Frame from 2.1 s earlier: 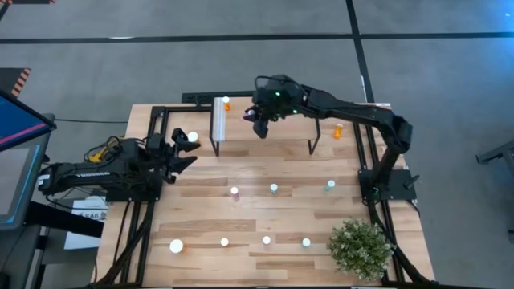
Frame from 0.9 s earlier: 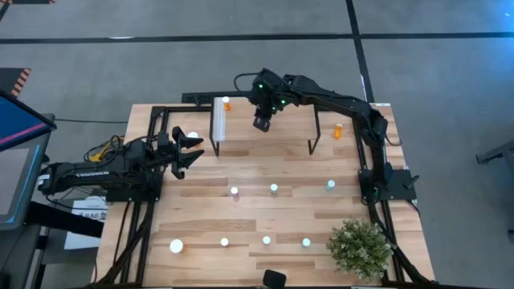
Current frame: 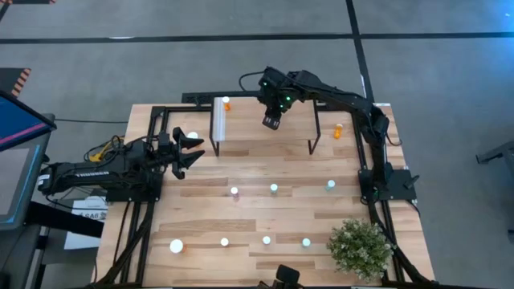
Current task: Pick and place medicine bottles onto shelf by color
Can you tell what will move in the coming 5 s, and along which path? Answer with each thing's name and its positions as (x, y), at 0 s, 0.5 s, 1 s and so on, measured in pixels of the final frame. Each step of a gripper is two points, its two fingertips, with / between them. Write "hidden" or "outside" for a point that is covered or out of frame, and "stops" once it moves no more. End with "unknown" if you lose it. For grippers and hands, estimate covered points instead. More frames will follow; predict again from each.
robot's left gripper: (204, 141)/(205, 151) (205, 142)/(205, 152) (205, 143)/(206, 153) (205, 142)/(207, 151) (206, 144)/(207, 154) (206, 144)/(207, 153) (206, 145)/(207, 155) (202, 154)/(198, 166) (209, 160)/(206, 170) (215, 159)/(215, 168) (216, 159)/(216, 168)
robot's right gripper: (268, 118)/(272, 110) (269, 118)/(272, 111) (272, 121)/(276, 112) (277, 117)/(282, 108) (282, 126)/(286, 116) (292, 149)/(294, 139) (296, 165)/(296, 155) (295, 186)/(294, 175) (302, 191)/(302, 182) (322, 186)/(324, 179) (333, 188)/(337, 181)

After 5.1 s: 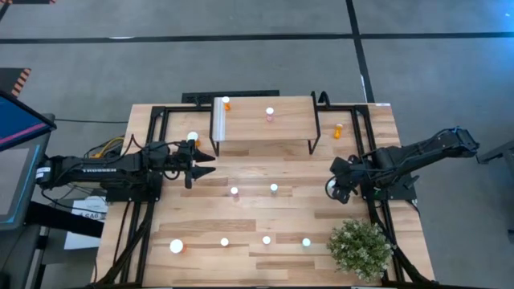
teal medicine bottle: (330, 185) (330, 185) hidden hidden hidden hidden hidden hidden hidden (300, 140) (294, 117)
robot's right gripper: (333, 187)/(336, 180) (330, 184)/(335, 176) (329, 186)/(335, 177) (329, 188)/(335, 179) (329, 188)/(333, 180) (329, 187)/(332, 181) (330, 187)/(332, 182) (327, 187)/(329, 182) (312, 172)/(314, 166) (299, 139)/(302, 134) (294, 115)/(297, 110)

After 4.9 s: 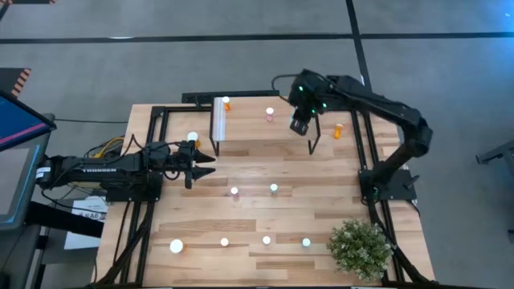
robot's right gripper: (293, 119)/(296, 113) (299, 112)/(302, 107) (299, 111)/(303, 106) (298, 113)/(302, 108) (299, 114)/(303, 108) (301, 119)/(305, 113) (301, 120)/(305, 112) (301, 121)/(307, 112) (301, 119)/(307, 110) (305, 109)/(311, 100) (309, 111)/(315, 101)

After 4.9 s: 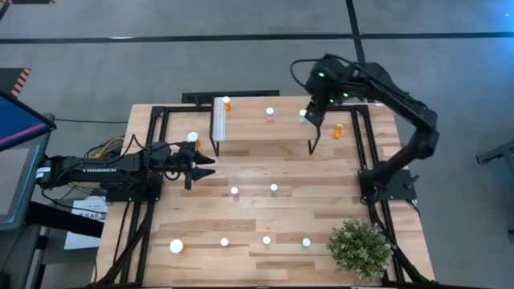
robot's left gripper: (215, 162)/(215, 171) (215, 162)/(215, 171) (216, 159)/(216, 168) (213, 145)/(214, 154) (216, 155)/(217, 165) stops
robot's right gripper: (307, 110)/(313, 100) (311, 121)/(317, 111) (327, 114)/(335, 106) (328, 114)/(336, 107) (340, 116)/(350, 111) (341, 126)/(350, 122) (337, 133)/(346, 131) (333, 134)/(342, 133) (333, 131)/(341, 131) (334, 131)/(342, 132) (333, 135)/(346, 136)

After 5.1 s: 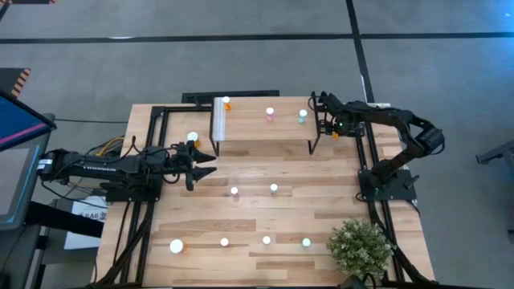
orange medicine bottle: (336, 132) (336, 132) (338, 131) (338, 131) hidden hidden hidden hidden hidden (341, 120) (334, 118)
robot's right gripper: (333, 134)/(346, 135) (333, 133)/(346, 134) (339, 127)/(352, 130) (340, 123)/(351, 129) (337, 129)/(348, 134) (334, 132)/(346, 136) (337, 133)/(346, 136) (339, 134)/(344, 136) (341, 131)/(346, 133) (337, 125)/(342, 126) (330, 123)/(335, 123)

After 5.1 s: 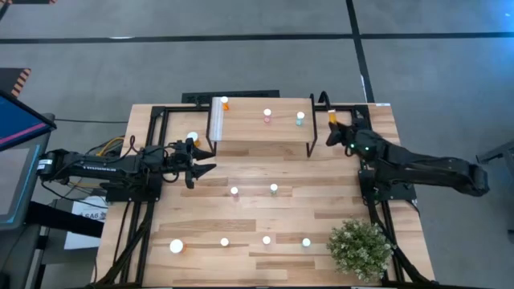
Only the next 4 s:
orange medicine bottle: (333, 117) (321, 124) (301, 135) (274, 148) (257, 158) (249, 164) stops
robot's left gripper: (216, 155)/(217, 165) (215, 154)/(215, 163) (212, 150)/(212, 161) (227, 151)/(227, 164) (244, 154)/(243, 170) (244, 156)/(242, 172) (248, 151)/(248, 169) (248, 158)/(247, 169) (248, 160)/(247, 168)
robot's right gripper: (329, 122)/(334, 122) (319, 129)/(322, 125) (302, 143)/(304, 138) (268, 154)/(270, 148) (252, 170)/(254, 163) stops

